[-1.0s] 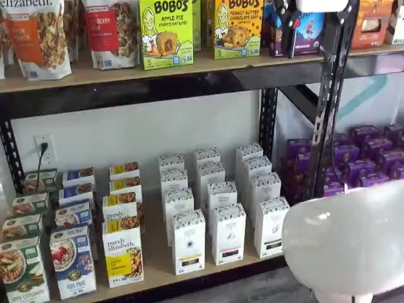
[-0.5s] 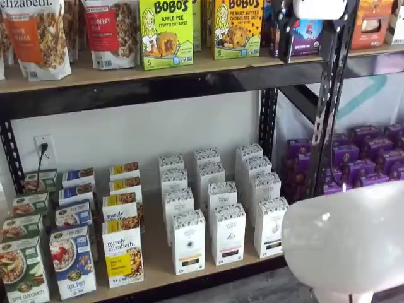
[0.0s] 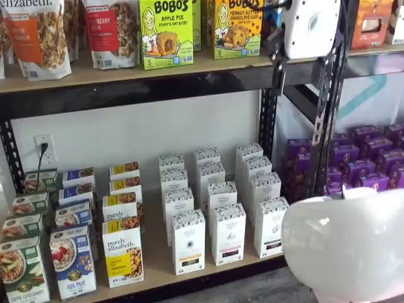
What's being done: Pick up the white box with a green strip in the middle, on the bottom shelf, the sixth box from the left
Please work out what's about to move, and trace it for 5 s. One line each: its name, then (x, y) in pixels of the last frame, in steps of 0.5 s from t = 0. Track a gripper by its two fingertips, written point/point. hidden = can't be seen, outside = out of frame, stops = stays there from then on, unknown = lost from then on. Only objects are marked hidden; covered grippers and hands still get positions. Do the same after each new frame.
white gripper with black fingers: (276, 95)/(316, 90) (268, 121)/(306, 116) (263, 142)/(299, 136) (259, 166)/(292, 160) (255, 187)/(287, 180) (255, 196)/(284, 190) (254, 204)/(282, 199) (253, 210)/(281, 205) (255, 206)/(282, 200) (257, 207)/(284, 201) (260, 209)/(287, 203)

